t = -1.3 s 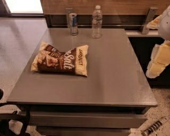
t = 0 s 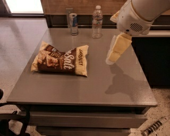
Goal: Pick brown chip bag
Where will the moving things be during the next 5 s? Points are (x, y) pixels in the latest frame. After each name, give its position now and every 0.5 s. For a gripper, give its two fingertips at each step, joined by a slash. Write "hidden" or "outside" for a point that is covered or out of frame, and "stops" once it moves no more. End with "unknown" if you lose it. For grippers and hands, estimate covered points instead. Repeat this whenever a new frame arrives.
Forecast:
robot gripper with yellow fingers: (109, 63)/(111, 19) (87, 62)/(89, 19) (69, 65)/(73, 24) (62, 69)/(66, 30) (61, 70)/(64, 32) (56, 68)/(60, 34) (55, 69)/(59, 38) (60, 74)/(63, 46) (62, 74)/(64, 53) (62, 73)/(64, 57) (62, 72)/(65, 56)

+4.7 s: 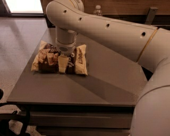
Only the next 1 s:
brown chip bag: (60, 59) (61, 56) (64, 50)
robot gripper with yellow fingers: (62, 73)/(64, 57) (64, 69)/(66, 54) (68, 59)/(71, 47)

